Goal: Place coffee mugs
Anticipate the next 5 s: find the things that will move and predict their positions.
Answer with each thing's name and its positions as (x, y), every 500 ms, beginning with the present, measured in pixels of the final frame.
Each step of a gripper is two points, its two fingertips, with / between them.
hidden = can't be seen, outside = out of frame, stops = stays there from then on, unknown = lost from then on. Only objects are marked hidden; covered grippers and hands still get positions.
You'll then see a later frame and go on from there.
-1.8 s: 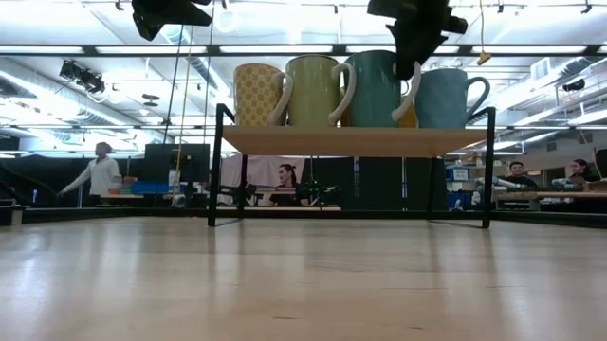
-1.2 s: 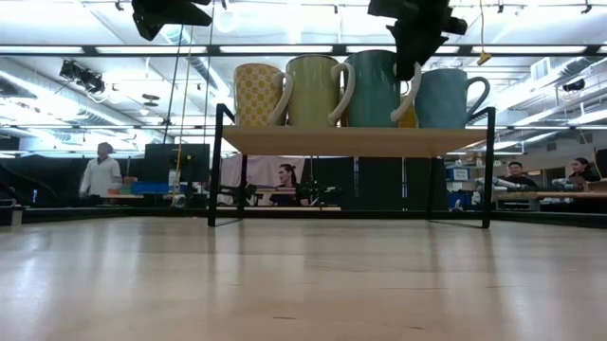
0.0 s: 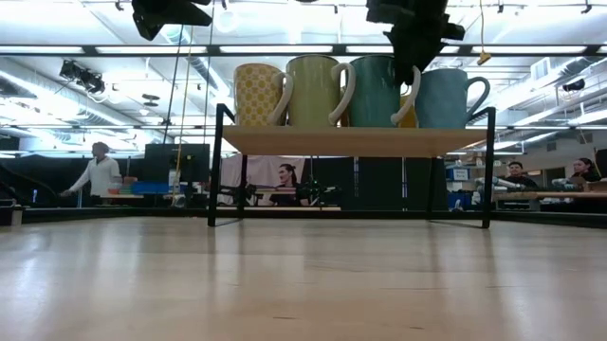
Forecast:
robot's right gripper: (400, 85)/(408, 85) (411, 59)/(418, 62) (443, 7)/(448, 16) outside outside/(464, 2) outside outside (511, 1)/(500, 16) (496, 24)/(486, 37) (491, 45)/(481, 56) (484, 66)/(475, 75)

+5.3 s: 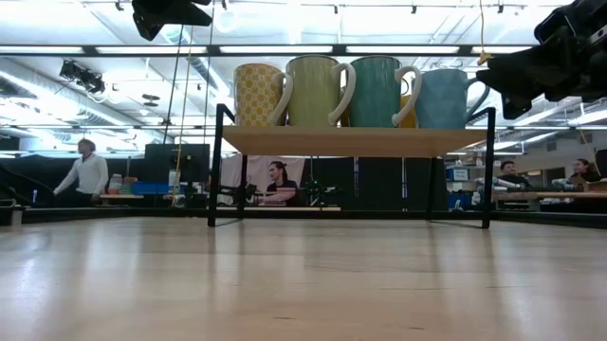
robot's left gripper: (209, 22)/(207, 2) (217, 16)/(214, 0) (238, 17)/(234, 3) (183, 5)/outside (156, 35)/(147, 22) (149, 53)/(136, 39) (148, 60)/(134, 47) (157, 82)/(144, 70) stops

